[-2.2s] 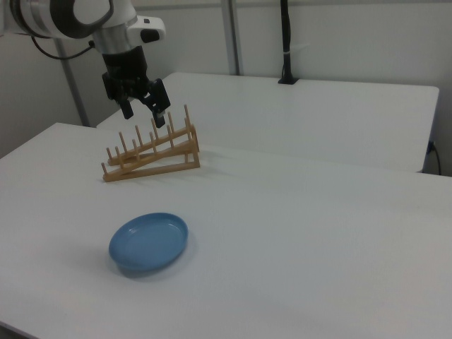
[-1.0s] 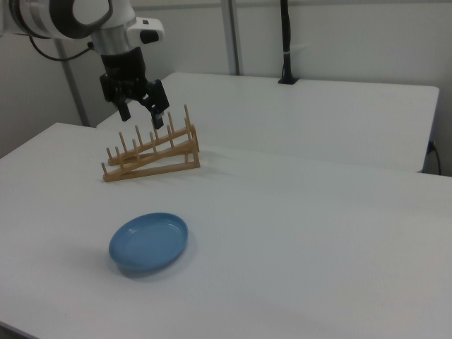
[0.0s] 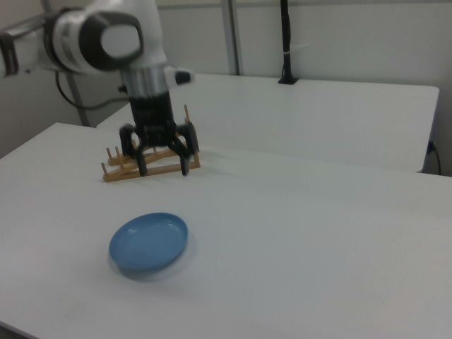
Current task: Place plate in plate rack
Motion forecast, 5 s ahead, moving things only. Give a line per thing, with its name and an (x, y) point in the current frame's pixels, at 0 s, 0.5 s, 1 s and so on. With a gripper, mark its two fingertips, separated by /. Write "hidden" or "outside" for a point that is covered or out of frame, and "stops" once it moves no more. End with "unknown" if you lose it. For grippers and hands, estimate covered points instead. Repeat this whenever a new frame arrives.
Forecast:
blue plate: (148, 242) (148, 242) (148, 242) (149, 242) (150, 242) (155, 234) (158, 207) (155, 150) (150, 100) (132, 90) (127, 99)
gripper: (184, 174)/(145, 174) (210, 230)/(174, 229) (207, 248)/(176, 243) (199, 257)/(176, 251) (189, 253)/(182, 251) (187, 246)/(185, 246) (196, 208)/(194, 208) (192, 129)/(190, 129) (164, 90)/(162, 90) (140, 84)/(139, 84) (127, 93)/(127, 93)

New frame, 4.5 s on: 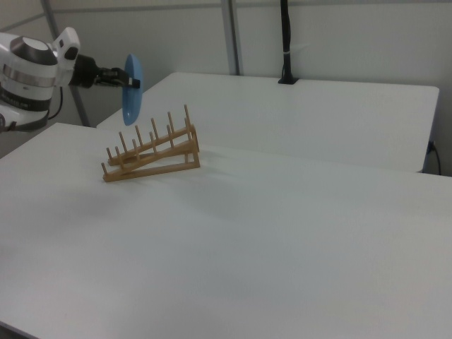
blue plate: (132, 90) (127, 99) (122, 108) (124, 112) (127, 119) (131, 126) (134, 118) (135, 111) (134, 106) (136, 112) (137, 117)
wooden plate rack: (155, 150) (155, 150) (155, 150) (155, 150) (157, 148) (158, 145) (161, 144) stops
gripper: (139, 84)/(138, 84) (127, 94)/(127, 94) (123, 109)/(122, 109) (126, 113)/(125, 113) (131, 118)/(130, 118) (132, 126)/(132, 126) (134, 120)/(134, 120) (132, 116)/(132, 115) (133, 113)/(133, 113) (135, 116)/(135, 115) (137, 122)/(135, 120)

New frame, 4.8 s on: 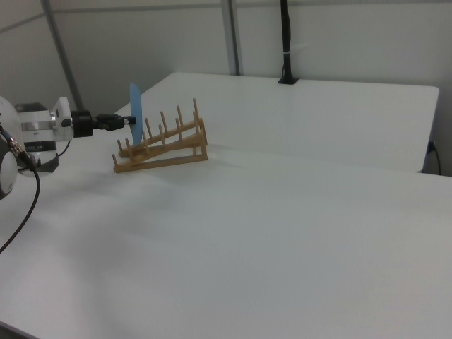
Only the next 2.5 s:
blue plate: (136, 115) (137, 120) (138, 124) stops
gripper: (136, 120)/(135, 120) (139, 121)/(133, 117) (129, 109)/(125, 97) (107, 92)/(102, 78) (97, 101)/(85, 89) (132, 109)/(106, 101)

